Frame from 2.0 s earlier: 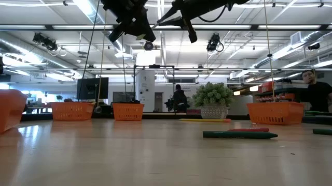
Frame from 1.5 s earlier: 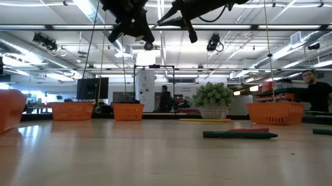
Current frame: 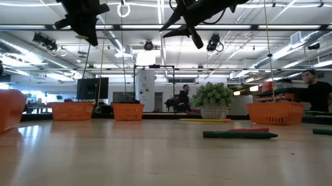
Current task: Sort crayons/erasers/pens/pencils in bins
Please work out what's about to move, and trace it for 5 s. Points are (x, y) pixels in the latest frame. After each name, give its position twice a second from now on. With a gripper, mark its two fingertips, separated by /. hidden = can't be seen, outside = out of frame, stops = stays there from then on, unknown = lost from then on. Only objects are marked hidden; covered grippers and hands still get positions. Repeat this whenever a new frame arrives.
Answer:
pencil with yellow-green eraser cap: (95, 38) (94, 50) (93, 63) (90, 71) (86, 91) (85, 94) (80, 101) (77, 107) stops
robot's left gripper: (96, 46)/(97, 45) (94, 47)/(95, 47) (96, 70)/(97, 69) (91, 76)/(92, 76) (82, 95)/(84, 95) (81, 96)/(83, 96) (79, 103)/(81, 102) (79, 105)/(81, 105) (98, 70)/(98, 69) (108, 43)/(108, 42) (113, 37)/(114, 36)
robot's right gripper: (160, 32)/(163, 37) (160, 32)/(163, 37) (159, 31)/(162, 36) (159, 30)/(161, 35) (159, 30)/(161, 35) (159, 30)/(161, 36) (159, 32)/(162, 37) (160, 34)/(163, 39) (184, 63)/(188, 66) (182, 62)/(185, 65) (164, 60)/(166, 63)

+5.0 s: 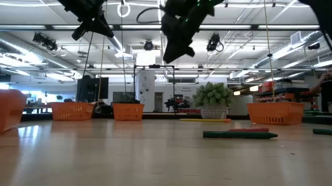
robot's left gripper: (113, 37)/(114, 36) (116, 32)/(117, 31) stops
robot's right gripper: (164, 60)/(166, 63) (180, 102)/(182, 102) (184, 115)/(186, 114) (185, 117)/(187, 116) (185, 117)/(187, 117) (185, 121)/(186, 121) (183, 121)/(185, 121) (184, 120)/(184, 120) (180, 106)/(180, 106) (181, 111)/(183, 111) (178, 110)/(180, 110)

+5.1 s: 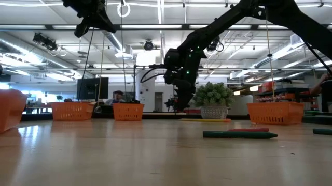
yellow pencil with orange eraser cap: (205, 120) (210, 120) (212, 120) (213, 120) (214, 120) (214, 120) (214, 120) (214, 120) (214, 120) (212, 120) (204, 119)
robot's right gripper: (179, 110)/(180, 110) (189, 122)/(190, 121) (183, 111)/(187, 111) (194, 96)/(199, 98) (200, 91)/(207, 90) (221, 100)/(229, 100) (218, 109)/(226, 109) (221, 115)/(228, 114) (219, 122)/(226, 122) (223, 125)/(226, 125) (213, 120)/(215, 121)

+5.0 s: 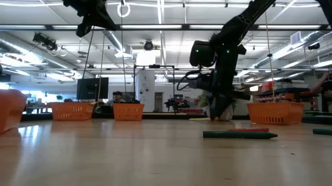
yellow pencil with orange eraser cap: (204, 119) (175, 88) (153, 49) (147, 38) (147, 38) (147, 38) (147, 38) (148, 38) (146, 41) (122, 50) (117, 76)
robot's left gripper: (116, 30)/(117, 29) (116, 31)/(117, 29) (113, 37)/(116, 33) (128, 43)/(137, 29) (143, 43)/(151, 29) (144, 42)/(149, 33) (145, 40)/(148, 35) (147, 38)/(148, 36) (146, 41)/(147, 39) (133, 54)/(134, 52) (112, 60)/(114, 59)
robot's right gripper: (213, 120)/(215, 121) (182, 92)/(184, 93) (158, 46)/(160, 48) (154, 40)/(156, 42) (154, 40)/(156, 42) (154, 40)/(156, 42) (154, 40)/(156, 42) (154, 40)/(156, 42) (155, 41)/(160, 46) (151, 36)/(159, 46) (148, 33)/(156, 43)

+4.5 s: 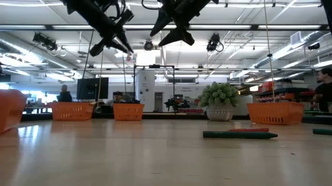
yellow pencil with orange eraser cap: (122, 50) (117, 76) (112, 102) (124, 106) (129, 107) (129, 107) (128, 107) (127, 107) (127, 107) stops
robot's left gripper: (133, 54)/(134, 52) (112, 60)/(114, 59) (104, 65)/(104, 65) (103, 65)/(103, 65) (115, 60)/(119, 56) (128, 83)/(135, 78) (128, 103)/(135, 100) (128, 101)/(134, 99) (125, 104)/(131, 103) (123, 111)/(128, 111) (122, 116)/(128, 115)
robot's right gripper: (151, 36)/(159, 46) (148, 33)/(156, 43) (161, 47)/(169, 54) (163, 48)/(172, 54) (173, 43)/(182, 50) (198, 33)/(206, 39) (204, 34)/(211, 39) stops

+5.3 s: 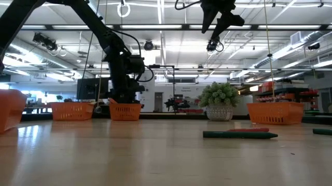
yellow pencil with orange eraser cap: (122, 107) (123, 107) (124, 107) (125, 92) (117, 66) (100, 61) (88, 72) (82, 81) (76, 89) (77, 97) (76, 107)
robot's left gripper: (123, 116)/(128, 116) (124, 114)/(128, 114) (125, 113)/(126, 113) (125, 102)/(126, 102) (121, 68)/(122, 67) (101, 65)/(102, 65) (88, 86)/(89, 86) (87, 89)/(89, 89) (80, 90)/(82, 90) (76, 97)/(78, 98) (76, 99)/(78, 99)

